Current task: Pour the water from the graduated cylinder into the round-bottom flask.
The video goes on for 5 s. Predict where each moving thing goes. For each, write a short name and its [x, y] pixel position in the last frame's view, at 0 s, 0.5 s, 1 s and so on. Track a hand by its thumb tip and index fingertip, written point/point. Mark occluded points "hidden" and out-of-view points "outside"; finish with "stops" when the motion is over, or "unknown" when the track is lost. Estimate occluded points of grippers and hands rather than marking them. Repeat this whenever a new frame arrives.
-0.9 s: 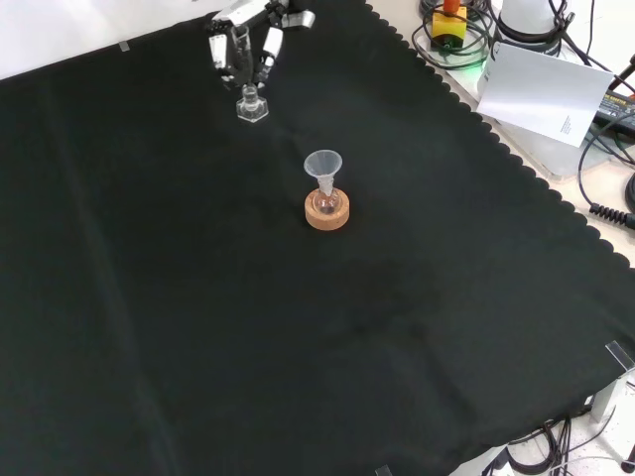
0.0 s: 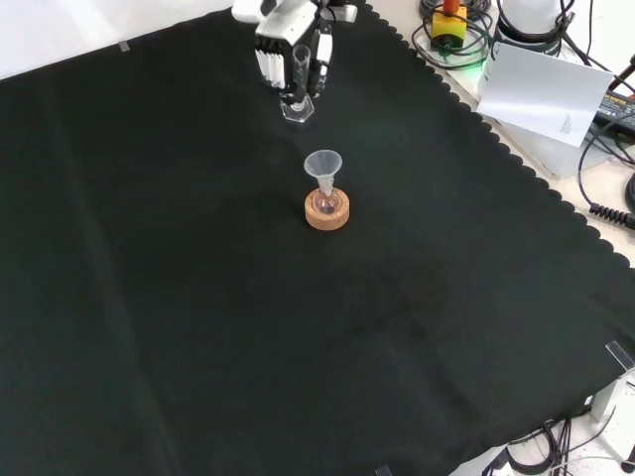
clear graduated cylinder: [299, 84] [312, 102] [313, 105] [315, 109] [318, 111] [318, 110] [319, 109] [321, 108] [323, 106] stops
white five-fingered robot hand: [314, 92]/[289, 95] [326, 116]/[304, 119] [329, 118]/[307, 123] [332, 119]/[309, 127] [333, 118]/[311, 128] [333, 116]/[311, 125] [334, 114]/[311, 122] [335, 111]/[314, 120] [337, 107]/[316, 116] [337, 103]/[316, 112] [338, 101]/[316, 110]

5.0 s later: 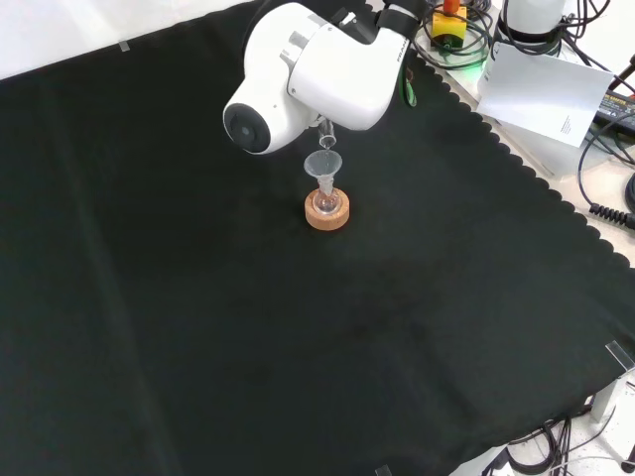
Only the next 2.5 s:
clear graduated cylinder: [324, 101] [324, 100] [321, 100] [320, 99] [315, 93] [312, 89]

